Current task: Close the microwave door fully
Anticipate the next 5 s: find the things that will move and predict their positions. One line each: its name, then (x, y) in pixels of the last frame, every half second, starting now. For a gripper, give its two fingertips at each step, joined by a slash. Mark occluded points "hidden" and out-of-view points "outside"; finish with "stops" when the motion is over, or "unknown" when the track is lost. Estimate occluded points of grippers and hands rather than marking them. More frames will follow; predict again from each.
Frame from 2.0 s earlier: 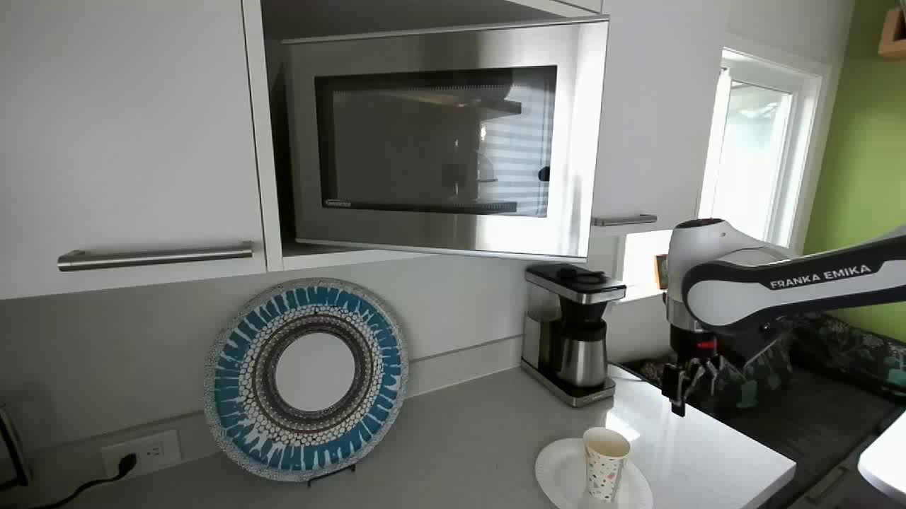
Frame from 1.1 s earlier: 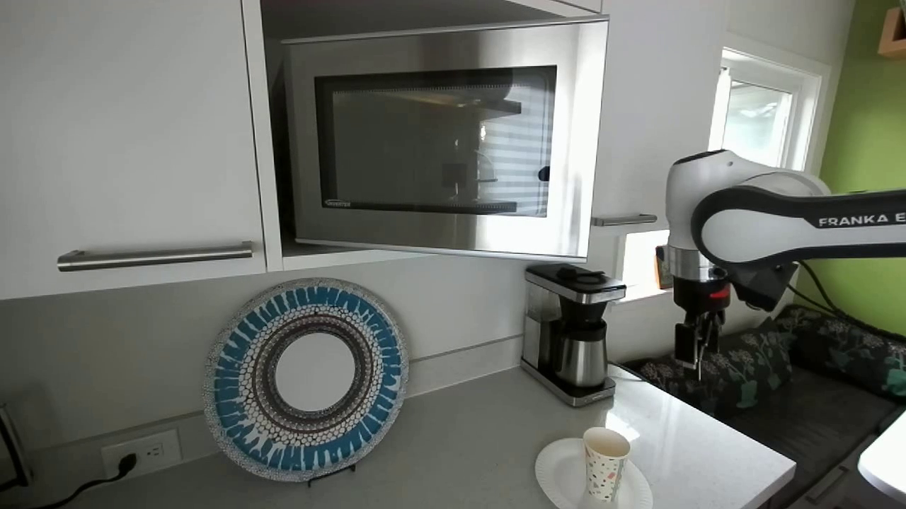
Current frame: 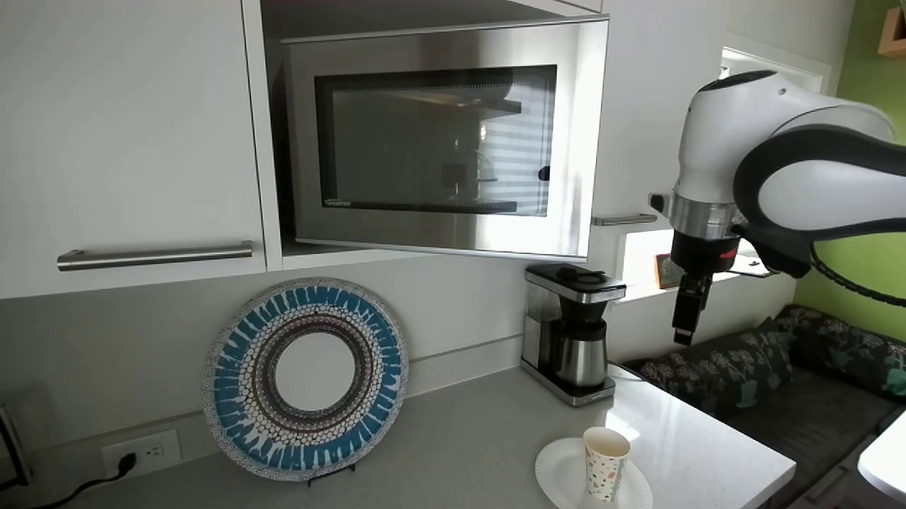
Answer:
gripper: (695, 308)/(685, 341) (719, 282)/(699, 316) (710, 259)/(670, 288) (695, 241)/(651, 267) (661, 218)/(617, 240) (609, 195)/(566, 217) (601, 187)/(559, 212) (594, 174)/(553, 200) (588, 179)/(548, 204) (603, 185)/(558, 205) (585, 189)/(539, 204)

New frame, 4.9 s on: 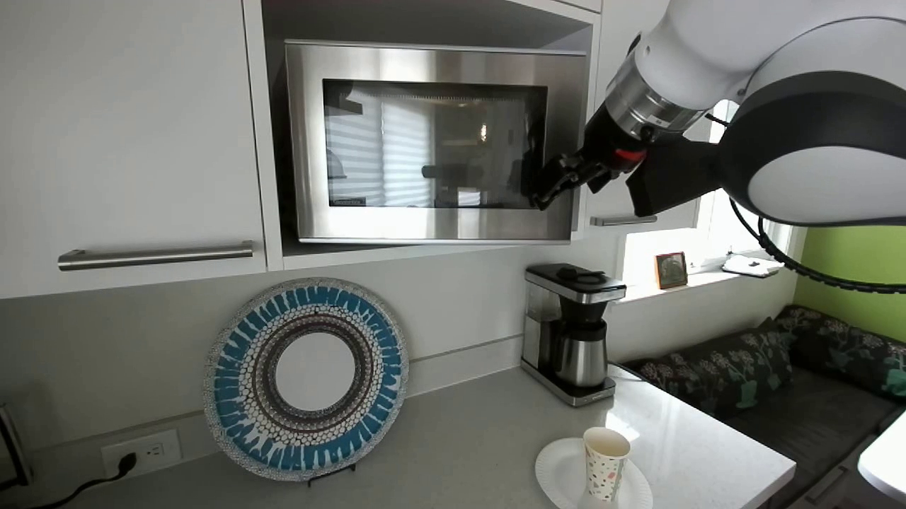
stainless steel microwave door: (435, 144) (434, 144) (429, 144) (420, 144) (413, 144) stops
gripper: (590, 187)/(543, 204) (577, 191)/(544, 200) (569, 192)/(564, 193) (511, 189)/(510, 189) (498, 185)/(498, 185) (497, 186)/(497, 186) (497, 188)/(496, 188) (510, 185)/(498, 186) (559, 190)/(525, 195) (587, 175)/(547, 183) (632, 158)/(592, 167)

